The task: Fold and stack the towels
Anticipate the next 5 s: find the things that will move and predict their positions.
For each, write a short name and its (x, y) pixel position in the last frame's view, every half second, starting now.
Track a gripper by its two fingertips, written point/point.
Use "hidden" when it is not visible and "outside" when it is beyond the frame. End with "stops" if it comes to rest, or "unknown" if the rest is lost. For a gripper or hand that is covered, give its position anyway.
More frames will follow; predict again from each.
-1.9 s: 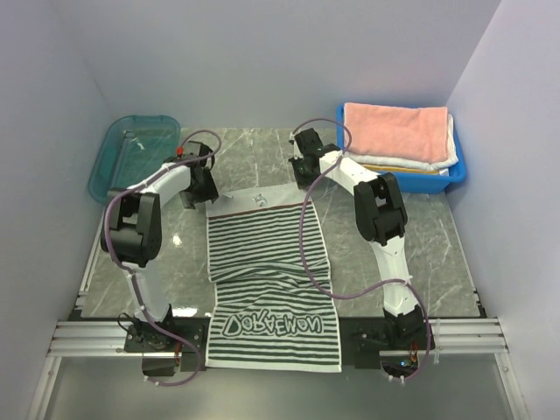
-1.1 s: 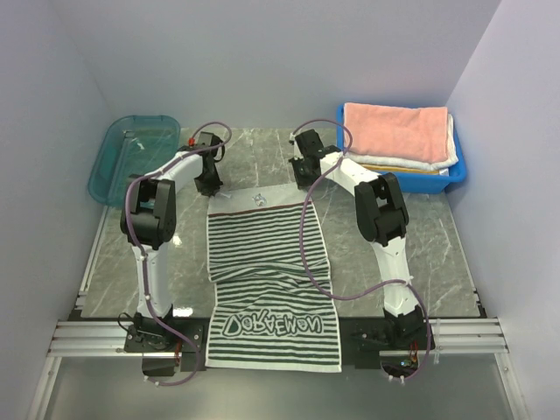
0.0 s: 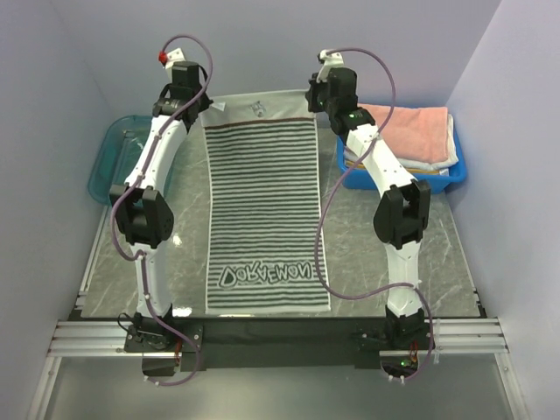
green and white striped towel: (264, 206) (264, 202) (265, 224) (267, 239) (267, 238) (268, 230) (269, 228) (270, 233) stops
robot's left gripper: (200, 100)/(200, 100) (199, 106)/(199, 106) (204, 147)/(204, 147) (203, 207)/(203, 207) (207, 249)/(207, 249) (213, 233)/(213, 233) (204, 194)/(204, 194) (209, 243)/(209, 243) (211, 254)/(211, 254) (205, 217)/(205, 217) (210, 256)/(211, 256)
robot's right gripper: (309, 95)/(309, 95) (306, 110)/(306, 110) (318, 145)/(318, 145) (320, 209)/(320, 209) (315, 245)/(315, 245) (315, 218)/(315, 218) (321, 184)/(321, 184) (327, 239)/(327, 239) (323, 253)/(323, 253) (324, 229)/(324, 229) (323, 262)/(323, 262)

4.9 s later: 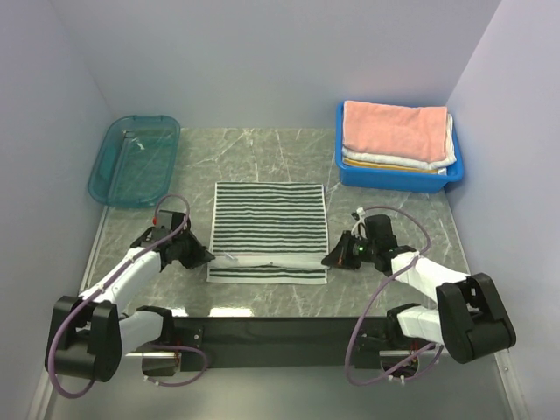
robot's left gripper: (211, 257)/(211, 257) (189, 257)/(202, 244) (170, 233)/(190, 219) (154, 225)/(178, 210) (155, 225)/(179, 211) (158, 226)/(181, 212) (165, 228)/(189, 215) (171, 230)/(192, 219) (198, 255)/(216, 245) (204, 276)/(224, 267) (209, 277)/(215, 274)
robot's right gripper: (324, 262)/(324, 262) (319, 268)/(331, 269) (303, 247)/(310, 246) (302, 283)/(304, 283) (255, 253)/(257, 252) (225, 289)/(227, 288) (222, 271)/(224, 269) (227, 282)/(229, 281) (261, 256)/(273, 252) (315, 271)/(328, 270) (318, 273)/(331, 274)

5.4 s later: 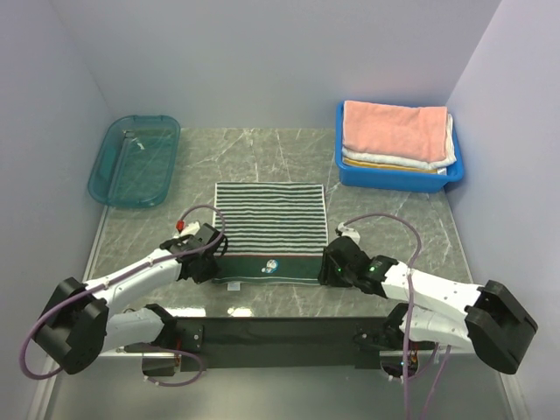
green and white striped towel: (269, 233) (269, 232) (266, 231) (266, 233) (266, 234) (266, 234) (264, 240) stops
robot's left gripper: (213, 275)/(213, 275) (210, 271)/(210, 271) (206, 268)/(206, 268) (206, 269)/(206, 269) (196, 249)/(207, 239) (221, 250)/(227, 245) (212, 275)/(221, 266) (218, 216)/(226, 209) (210, 210)/(215, 205) (205, 209)/(212, 200) (193, 192)/(212, 180)
robot's right gripper: (319, 278)/(331, 279) (315, 276)/(324, 277) (317, 278)/(320, 278) (320, 280)/(320, 280) (315, 238)/(326, 239) (308, 238)/(315, 240) (308, 235)/(315, 237) (293, 183)/(301, 185) (295, 188)/(301, 190) (300, 185)/(306, 187) (302, 173)/(312, 171)

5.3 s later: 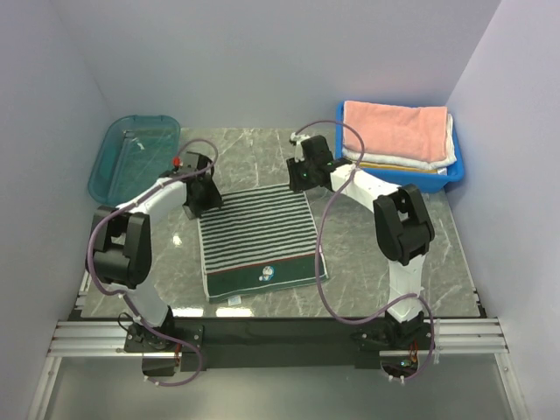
green and white striped towel: (261, 242) (263, 247) (265, 252) (266, 254) (266, 254) (266, 254) (266, 254) (266, 254) (264, 250) (263, 238) (266, 212)
robot's left gripper: (202, 215)/(219, 207) (207, 233)/(226, 224) (198, 222)/(221, 215) (183, 213)/(208, 207) (183, 212)/(207, 206) (184, 213)/(207, 207) (192, 207)/(211, 204) (199, 211)/(212, 209) (209, 205)/(209, 205) (208, 198)/(208, 198) (211, 164)/(211, 164)
robot's right gripper: (291, 188)/(299, 185) (306, 216)/(314, 214) (311, 221)/(325, 217) (302, 192)/(312, 187) (303, 198)/(310, 194) (306, 197)/(306, 197) (306, 197)/(306, 197) (306, 197)/(306, 197) (306, 197)/(306, 197) (308, 190)/(308, 190) (314, 157)/(314, 157)

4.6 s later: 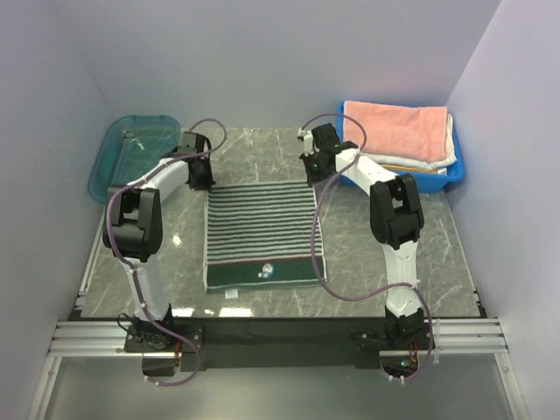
green and white striped towel: (263, 235) (267, 207) (267, 213) (268, 226) (269, 232) stops
robot's left gripper: (209, 188)/(209, 188) (211, 162)/(211, 162) (209, 171)/(209, 171) (210, 203)/(210, 203) (211, 219)/(211, 219) (213, 228)/(213, 228) (210, 222)/(211, 222) (200, 246)/(215, 235) (210, 220)/(227, 209) (234, 234)/(247, 229) (224, 259)/(236, 253)
robot's right gripper: (310, 183)/(310, 183) (314, 155)/(314, 155) (322, 169)/(322, 169) (328, 201)/(328, 201) (326, 228)/(326, 228) (325, 236)/(325, 236) (326, 232)/(326, 232) (325, 245)/(333, 248) (312, 220)/(321, 221) (303, 245)/(308, 245) (307, 263)/(312, 263)

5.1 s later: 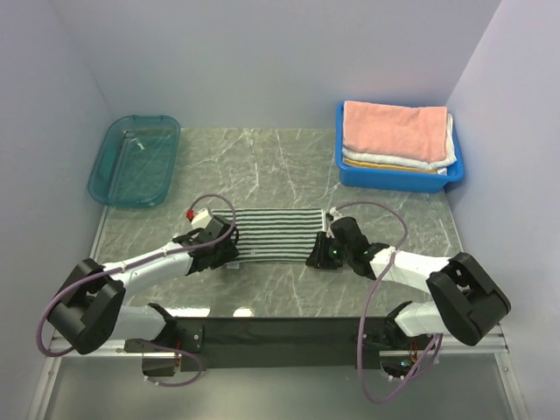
green and white striped towel: (269, 235) (263, 236) (260, 237) stops
robot's left gripper: (223, 258)/(234, 252) (215, 259)/(232, 247) (201, 253)/(213, 243) (193, 258)/(207, 246) (199, 236)/(225, 222) (258, 228)/(288, 229) (302, 236)/(330, 242) (302, 243)/(322, 247) (303, 248)/(303, 248) (302, 243)/(302, 243) (300, 243)/(300, 243)
robot's right gripper: (307, 262)/(312, 263) (318, 248)/(323, 249) (309, 248)/(313, 250) (312, 239)/(316, 240) (300, 212)/(304, 214) (310, 201)/(327, 206) (357, 212)/(379, 225) (349, 220)/(370, 233) (330, 226)/(347, 237) (303, 231)/(316, 244) (294, 227)/(303, 241)

